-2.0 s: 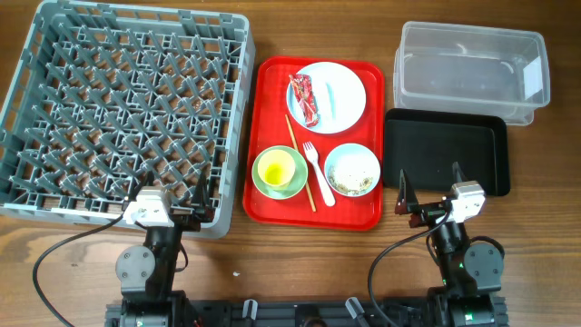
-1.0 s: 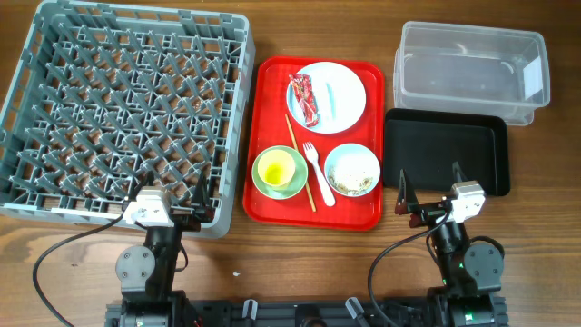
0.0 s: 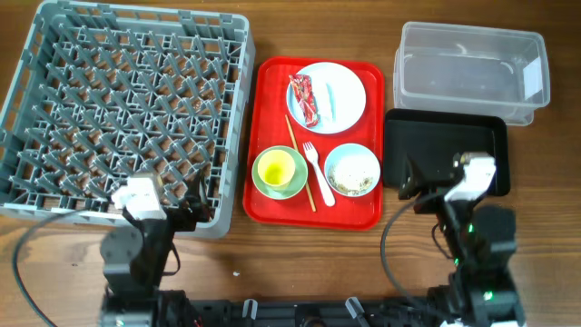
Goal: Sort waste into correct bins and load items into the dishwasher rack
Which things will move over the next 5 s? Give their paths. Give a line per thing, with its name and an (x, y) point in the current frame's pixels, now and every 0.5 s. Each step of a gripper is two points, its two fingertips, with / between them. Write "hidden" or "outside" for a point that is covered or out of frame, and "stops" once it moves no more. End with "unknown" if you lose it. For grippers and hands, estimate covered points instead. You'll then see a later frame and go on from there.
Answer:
crumpled white napkin: (323, 100) (323, 100) (323, 100) hidden hidden (415, 84) stops
robot's left gripper: (153, 174)/(200, 173) (153, 165)/(199, 157) stops
robot's right gripper: (407, 156)/(454, 155) (384, 102)/(430, 93) (318, 79)/(352, 72) (329, 102)/(330, 102) (436, 47)/(458, 52) (302, 85)/(341, 79) (297, 111)/(323, 110) (303, 96)/(336, 94) (312, 110)/(325, 109) (396, 47)/(396, 47) (406, 81)/(442, 93)

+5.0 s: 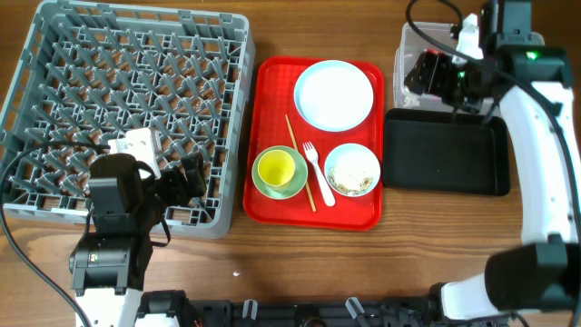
light blue bowl: (352, 170) (352, 170) (351, 170) (356, 162) (402, 128) (418, 130) (434, 136) (386, 99) (344, 99) (329, 104) (330, 104)
rice and food scraps: (351, 175) (351, 175) (350, 175) (355, 166) (407, 138) (426, 148) (435, 159) stops
yellow cup: (276, 169) (276, 169) (276, 169) (276, 169) (276, 169) (276, 169) (276, 169) (276, 169) (276, 169) (276, 169) (292, 132)
robot's right gripper: (406, 81)/(442, 93) (315, 153)/(348, 155) (321, 157)/(330, 160) (331, 157)/(332, 157) (386, 121)/(386, 122) (438, 113)/(438, 113) (453, 114)/(453, 114) (394, 110)/(395, 110) (307, 115)/(308, 115) (289, 150)/(307, 143) (302, 148)/(302, 148)

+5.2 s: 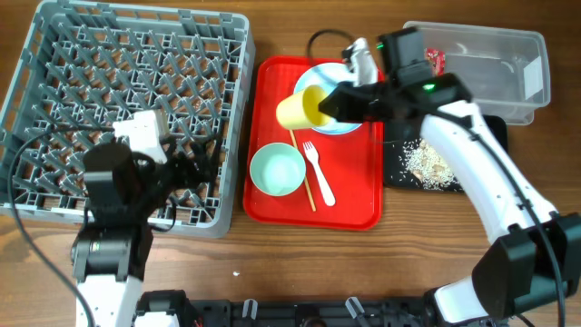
yellow cup: (302, 108) (291, 105) (286, 112) (281, 119) (240, 126) (190, 132) (141, 139) (155, 147) stops
robot's left gripper: (179, 138)/(220, 136) (250, 106)/(266, 127) (265, 109)/(275, 132) (267, 115)/(274, 129) (203, 113)/(216, 115) (129, 165)/(150, 152) (125, 154)/(145, 141) (125, 155)/(163, 132) (184, 125)/(230, 119) (280, 157)/(317, 169) (297, 178)/(301, 180)
robot's right gripper: (319, 108)/(319, 108) (303, 106)/(303, 106) (288, 119)/(288, 119) (287, 117)/(289, 120) (332, 123)/(348, 128) (382, 111)/(412, 114) (402, 105)/(437, 112) (402, 106)/(437, 113) (400, 108)/(443, 117) (435, 101)/(480, 121) (434, 103)/(479, 122)

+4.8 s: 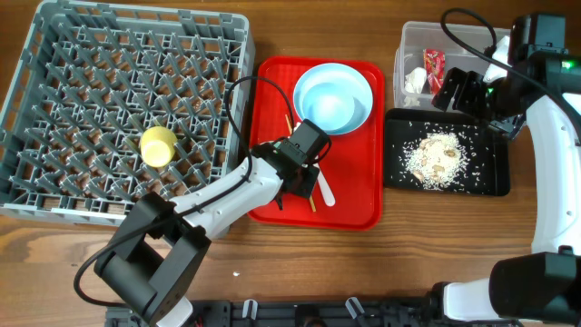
light blue bowl: (330, 104) (330, 104) (330, 104) (330, 104) (330, 104) (330, 104) (330, 104) (330, 104) (330, 104) (330, 104) (314, 109)
green bowl: hidden (278, 165) (234, 127) (190, 89) (172, 74) (166, 83) (158, 88) (153, 90) stops
robot's left gripper: (294, 176)/(301, 179) (300, 175)/(300, 175) (246, 85)/(246, 85) (186, 68)/(186, 68) (172, 66)/(172, 66) (155, 69)/(156, 67) (118, 88)/(123, 67) (183, 78)/(213, 61) (291, 59)/(338, 64) (325, 106)/(365, 115) (332, 119)/(338, 120)
robot's right gripper: (434, 101)/(479, 121) (434, 103)/(479, 123) (434, 103)/(479, 123) (434, 104)/(479, 124) (434, 106)/(479, 126) (433, 109)/(479, 129) (433, 109)/(478, 129) (434, 110)/(479, 130) (490, 118)/(532, 151) stops

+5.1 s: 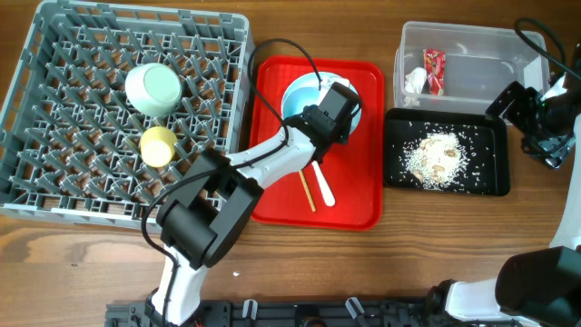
light blue bowl: (310, 110) (286, 89) (222, 47) (209, 47) (203, 51) (196, 51) (185, 61) stops
robot's left gripper: (333, 117)/(335, 117) (317, 73)/(317, 73) (223, 28)/(223, 28) (210, 41)/(210, 41) (209, 45)/(209, 45) (190, 46)/(194, 40) (167, 36)/(173, 25) (219, 85)/(253, 67) (268, 149)/(312, 143) (266, 170)/(305, 163) (282, 170)/(292, 168)

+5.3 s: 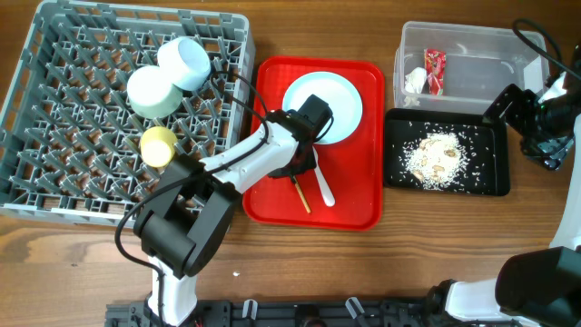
wooden chopstick: (290, 166) (269, 152) (218, 117) (218, 119) stops
robot's left gripper: (288, 168)/(291, 168) (280, 167)/(280, 167) (219, 104)/(219, 104) (211, 110)/(227, 112) (273, 129)/(303, 127) (295, 153)/(327, 151) (294, 155)/(322, 152) (304, 153)/(314, 152) (301, 154)/(316, 152) (302, 160)/(317, 158) (305, 161)/(315, 160)

